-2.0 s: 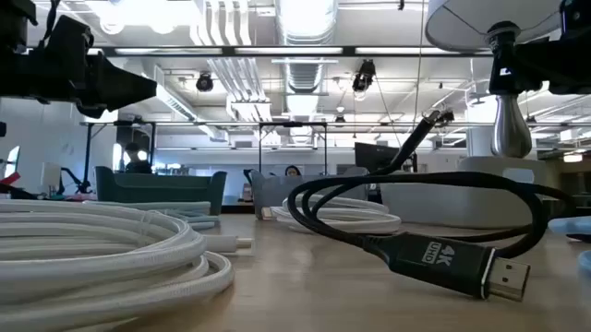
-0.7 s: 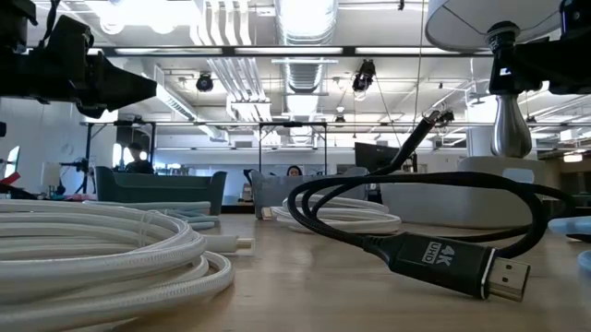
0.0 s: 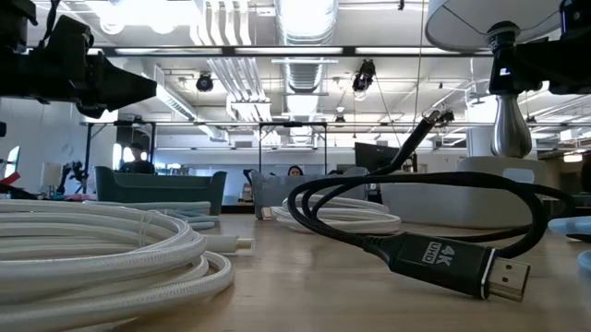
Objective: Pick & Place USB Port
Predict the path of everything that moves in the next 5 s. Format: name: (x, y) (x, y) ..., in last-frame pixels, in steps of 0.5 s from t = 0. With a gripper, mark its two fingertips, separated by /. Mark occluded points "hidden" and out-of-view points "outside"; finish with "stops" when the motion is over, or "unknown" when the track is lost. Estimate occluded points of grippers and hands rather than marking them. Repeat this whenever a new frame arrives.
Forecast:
robot's left gripper: (153, 101)/(153, 96) (153, 101)/(153, 96) (153, 101)/(153, 96) (153, 101)/(153, 96) (153, 101)/(153, 96) (153, 101)/(153, 96) (154, 92)/(154, 84) (157, 71)/(155, 60) (189, 97)/(187, 87) (181, 175)/(180, 165) (168, 225)/(170, 222)
robot's right gripper: (513, 52)/(502, 54) (514, 52)/(502, 54) (514, 52)/(502, 54) (513, 52)/(503, 54) (514, 51)/(502, 55) (513, 52)/(503, 54) (515, 33)/(501, 40) (475, 26)/(471, 31) (462, 24)/(459, 30) (453, 39)/(451, 43) (456, 27)/(454, 31)

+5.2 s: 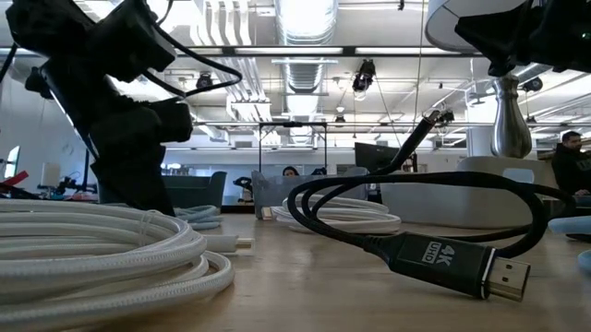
light blue coiled cable: (158, 218) (172, 218) (201, 181) (170, 128) (151, 172) (153, 176) (155, 181) stops
white braided coiled cable: (103, 264) (103, 264) (103, 264) (103, 264) (103, 264) (103, 264) (103, 264) (103, 264) (103, 264) (103, 264) (130, 261)
robot's left gripper: (168, 233)/(171, 231) (168, 249)/(168, 249) (210, 157)/(210, 157) (175, 126)/(176, 127) (164, 172)/(164, 174) (165, 171)/(170, 178) (193, 125)/(197, 126) (133, 114)/(121, 105) outside outside outside
robot's right gripper: (457, 24)/(455, 28) (460, 11)/(458, 14) (460, 7)/(458, 11) (455, 15)/(453, 18) (454, 15)/(453, 18) (455, 13)/(453, 17) (445, 21)/(444, 24) (389, 63)/(389, 66) (333, 102)/(333, 103) (306, 125)/(307, 122) (343, 99)/(340, 99)

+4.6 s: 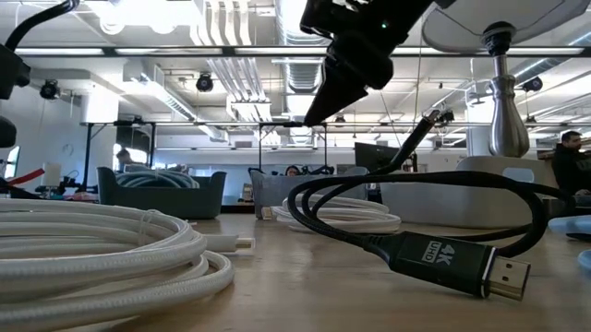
light blue coiled cable: hidden hidden (61, 52) (144, 115) (168, 170) (163, 175) stops
light blue coiled cable: (580, 238) (580, 238) (580, 238) (580, 238) (580, 238) (580, 238) (580, 238) (580, 238) (582, 239) (580, 160) (549, 103)
white braided coiled cable: (103, 264) (137, 260) (177, 260) stops
robot's left gripper: outside outside (85, 69)/(83, 68) (173, 97)/(174, 99) (157, 141)/(158, 143) (145, 160)/(149, 167) (154, 154)/(160, 164) (186, 131)/(194, 139) (208, 122)/(216, 129) (255, 132)/(263, 131) (314, 82)/(318, 66)
robot's right gripper: (307, 123)/(307, 120) (358, 97)/(355, 97) (395, 113)/(394, 115) (394, 119)/(394, 122) (400, 124)/(400, 127) (417, 112)/(413, 120) outside/(566, 168) outside outside outside (562, 75)/(556, 77)

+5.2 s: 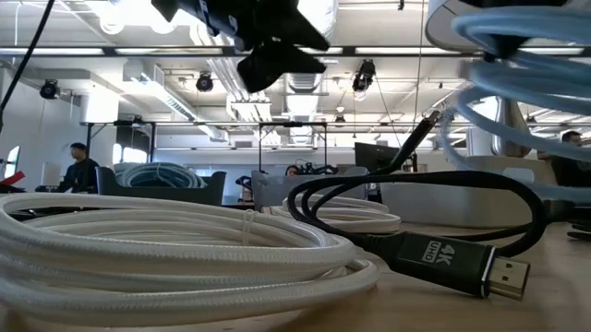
light blue coiled cable: (530, 101) (429, 91) (434, 135) (427, 144) (408, 142) (386, 148) (372, 154) (338, 133) (241, 107) (180, 133) (177, 130)
robot's left gripper: (323, 68)/(327, 49) (355, 82)/(362, 64) (364, 96)/(370, 75) (366, 88)/(372, 67) (369, 84)/(375, 64) (365, 98)/(371, 82) (355, 117)/(356, 115) (331, 104)/(331, 103) (241, 66)/(241, 65) (176, 98)/(176, 98) (175, 97)/(175, 97)
robot's right gripper: (497, 57)/(492, 58) (395, 24)/(392, 22) (403, 73)/(400, 71) (402, 85)/(399, 83) (389, 84)/(386, 81) (366, 84)/(364, 81) (369, 88)/(365, 83) (395, 57)/(389, 52) (422, 72)/(418, 70) (407, 73)/(403, 70) (409, 76)/(404, 73)

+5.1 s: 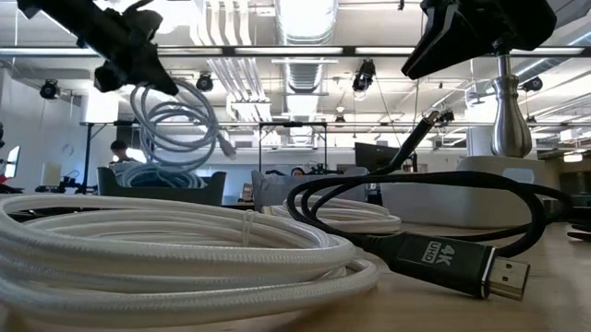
light blue coiled cable: (179, 127) (160, 157) (160, 158) (157, 165) (153, 171) stops
white braided coiled cable: (335, 215) (335, 215) (335, 215) (335, 215) (335, 215) (334, 216) (334, 216) (336, 216) (339, 217) (345, 182) (386, 126)
black HDMI cable: (428, 219) (428, 219) (428, 219) (428, 219) (428, 219) (417, 219) (399, 217) (398, 216) (404, 218) (424, 219) (436, 219)
robot's left gripper: (174, 88)/(174, 88) (158, 131)/(159, 131) (157, 127)/(159, 128) (137, 133)/(144, 136) (145, 129)/(157, 134) (189, 107)/(198, 102) (195, 122)/(203, 114) stops
robot's right gripper: (409, 75)/(404, 73) (408, 75)/(404, 72) (408, 75)/(404, 72) (408, 73)/(404, 72) (372, 81)/(367, 81) (348, 172)/(338, 173) (329, 207)/(324, 201) (324, 175)/(322, 172) (334, 237)/(332, 231) (351, 169)/(350, 168) (387, 107)/(387, 107)

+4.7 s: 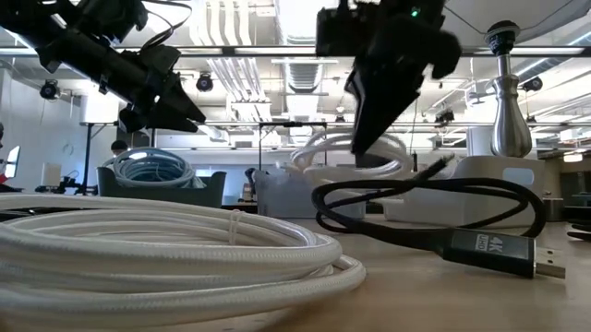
white braided coiled cable: (167, 260) (167, 260) (167, 260) (167, 260) (167, 260) (167, 260) (167, 260) (176, 256) (217, 236) (259, 215) (296, 184)
white braided coiled cable: (349, 159) (411, 104) (458, 158) (471, 170) (469, 177) stops
black HDMI cable: (436, 219) (436, 219) (436, 219) (436, 219) (436, 219) (436, 219) (436, 219) (439, 219) (453, 218) (468, 217) (476, 217)
robot's left gripper: (195, 125)/(202, 116) (194, 126)/(202, 117) (195, 126)/(202, 117) (195, 125)/(203, 116) (210, 99)/(215, 86) (218, 29)/(211, 2) (230, 113)/(220, 95) (250, 196)/(239, 182) (223, 245)/(208, 243) (253, 225)/(250, 226) (293, 144)/(293, 147)
robot's right gripper: (355, 150)/(355, 150) (403, 101)/(404, 100) (450, 163)/(451, 162) (458, 171)/(459, 166) (427, 138)/(429, 134) (414, 119)/(415, 117) (414, 120)/(415, 118) (419, 126)/(419, 124) (421, 127)/(420, 124) (413, 72)/(412, 74) (384, 52)/(380, 64)

